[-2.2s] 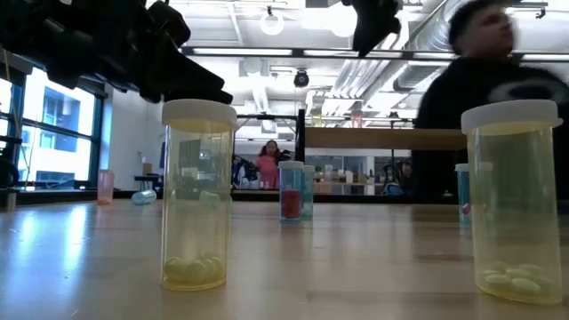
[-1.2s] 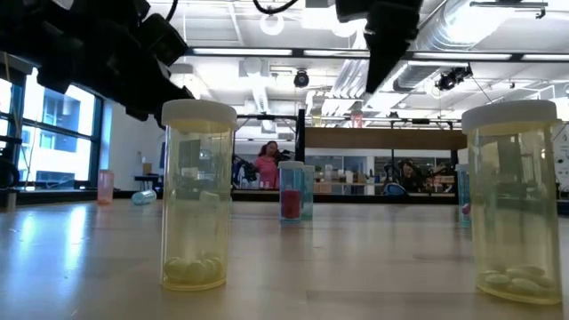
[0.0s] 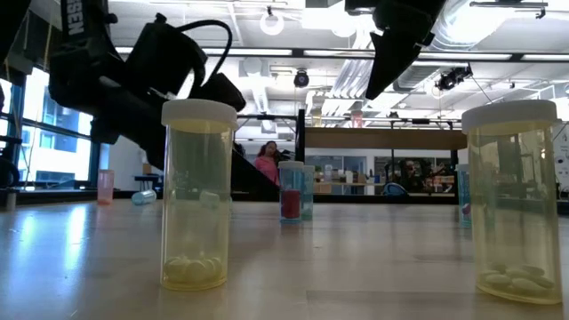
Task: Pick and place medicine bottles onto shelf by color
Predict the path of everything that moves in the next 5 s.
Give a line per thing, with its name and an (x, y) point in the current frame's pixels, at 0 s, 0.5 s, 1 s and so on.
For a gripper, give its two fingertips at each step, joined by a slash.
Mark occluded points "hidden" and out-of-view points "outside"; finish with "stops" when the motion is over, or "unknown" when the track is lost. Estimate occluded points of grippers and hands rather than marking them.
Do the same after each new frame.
blue bottle with red pills: (291, 192) (291, 192) (291, 192) (296, 186) (308, 173) (303, 138) (294, 100) (296, 98) (299, 92) stops
robot's left gripper: (279, 196)/(275, 195) (296, 206)/(294, 206) (295, 208)/(294, 208) (301, 202)/(300, 202) (313, 191)/(313, 189) (305, 151)/(304, 148) (299, 116)/(299, 111) (301, 114)/(301, 109) (304, 105)/(305, 101) stops
robot's right gripper: (369, 99)/(372, 98) (369, 99)/(372, 97) (364, 97)/(367, 96) (358, 94)/(362, 95) (338, 57)/(340, 66) (314, 46)/(314, 61) (298, 49)/(296, 65) (290, 68)/(289, 81) (292, 71)/(291, 82) (293, 74)/(292, 81) (295, 76)/(294, 82)

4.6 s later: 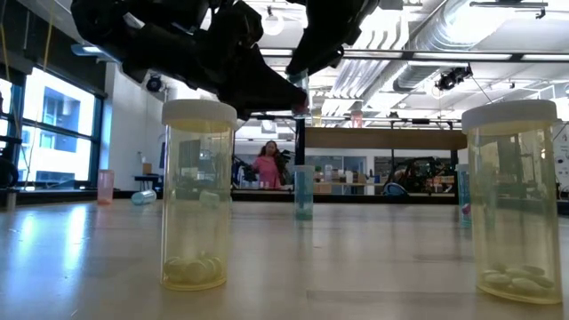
blue bottle with red pills: (300, 92) (305, 85) (327, 49) (358, 29) (391, 53) (425, 78) (446, 100) (448, 116) (448, 122) stops
robot's left gripper: (304, 106)/(305, 101) (303, 107)/(307, 100) (296, 92)/(298, 85) (285, 83)/(286, 75) (282, 89)/(282, 82) stops
robot's right gripper: (293, 74)/(292, 81) (298, 71)/(297, 78) (323, 21)/(324, 26) (355, 18)/(359, 20) (389, 55)/(395, 54) (426, 73)/(433, 72) (439, 95)/(449, 95) (441, 113)/(451, 112) (441, 118)/(450, 117) (442, 119)/(452, 118) (441, 119)/(456, 117)

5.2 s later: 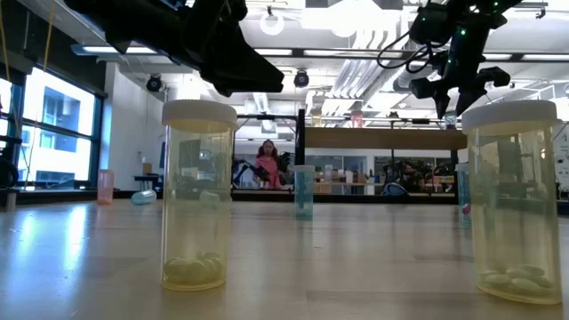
blue bottle with green pills: (304, 193) (304, 193) (304, 193) (304, 193) (304, 193) (304, 193) (304, 193) (304, 193) (304, 193) (309, 189) (324, 181)
robot's left gripper: (282, 89)/(283, 81) (282, 90)/(282, 83) (265, 104)/(264, 96) (251, 121)/(247, 114) (245, 135)/(241, 129) (266, 171)/(267, 170) (292, 205)/(297, 206) (300, 199)/(305, 200) (301, 196)/(306, 197) (302, 196)/(306, 196) (316, 186)/(318, 185)
robot's right gripper: (441, 118)/(456, 116) (439, 101)/(453, 101) (417, 87)/(428, 91) (413, 71)/(421, 80) (377, 64)/(382, 74) (375, 61)/(380, 72) (374, 59)/(379, 71) (374, 59)/(378, 71) (374, 59)/(378, 71) (374, 60)/(379, 71) (369, 50)/(373, 66)

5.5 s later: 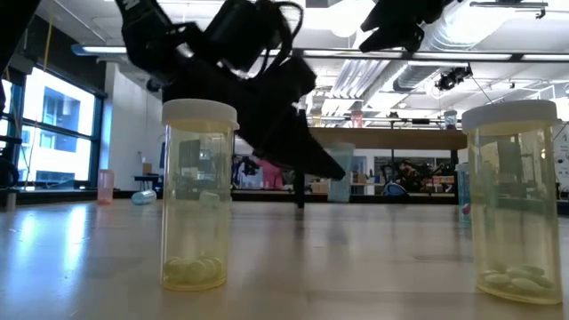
blue bottle with green pills: (340, 172) (370, 142) (385, 108) (385, 105) (387, 104) (387, 104) (386, 98) (385, 84) (384, 70) (384, 58) (394, 62)
robot's left gripper: (342, 176)/(344, 176) (370, 142)/(373, 142) (384, 113)/(390, 112) (383, 110)/(389, 108) (384, 107)/(391, 105) (384, 108)/(391, 105) (383, 108)/(392, 105) (376, 116)/(391, 112) (355, 105)/(366, 102) (330, 108)/(338, 106) (308, 101)/(314, 95)
robot's right gripper: (361, 32)/(360, 51) (368, 51)/(361, 70) (381, 69)/(371, 86) (386, 78)/(376, 93) (385, 81)/(376, 94) (384, 86)/(380, 93) (384, 86)/(380, 92) (381, 74)/(378, 81) (385, 54)/(384, 61) (384, 41)/(388, 45) (391, 53)/(397, 55)

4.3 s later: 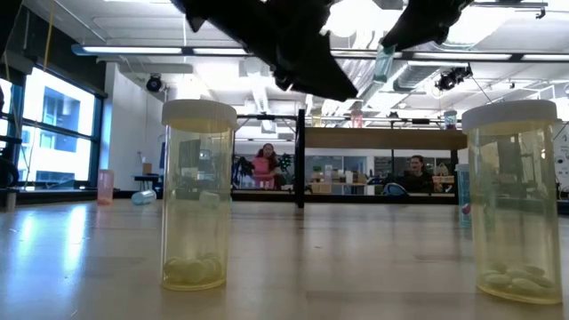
blue bottle with green pills: (383, 62) (387, 53) (405, 76) (405, 92) (406, 109) (406, 120) stops
robot's left gripper: (344, 102)/(352, 100) (317, 107)/(324, 103) (301, 91)/(306, 84) (301, 92)/(306, 84) (301, 92)/(306, 85) (301, 92)/(306, 85) (300, 94)/(305, 87) (298, 98)/(303, 92) (278, 94)/(282, 89) (245, 103)/(244, 98) (215, 114)/(196, 102)
robot's right gripper: (383, 47)/(385, 51) (387, 41)/(392, 44) (400, 67)/(407, 69) (402, 99)/(409, 100) (402, 114)/(409, 114) (401, 117)/(408, 118) (399, 118)/(411, 118) (401, 103)/(414, 104) (403, 83)/(414, 88) (391, 73)/(398, 81) (372, 63)/(378, 72)

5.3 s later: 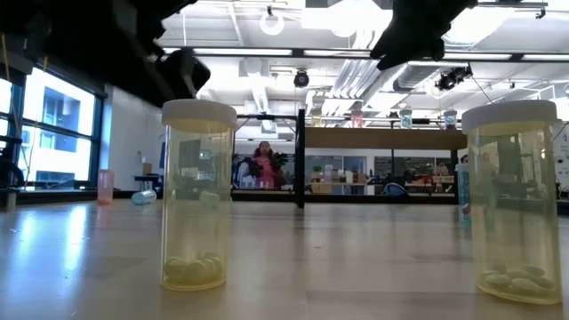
yellow bottle with white cap: (197, 195) (197, 195) (197, 195) (197, 195) (227, 224) (249, 234) (258, 236) stops
robot's left gripper: (201, 131)/(168, 118) (211, 86)/(161, 49) (239, 49)/outside (237, 86)/(181, 44) (233, 143)/(169, 118) (237, 141)/(174, 116) (360, 46)/(339, 9) (433, 60)/(432, 20) (465, 92)/(479, 59) (473, 107)/(495, 83) (495, 135)/(528, 121)

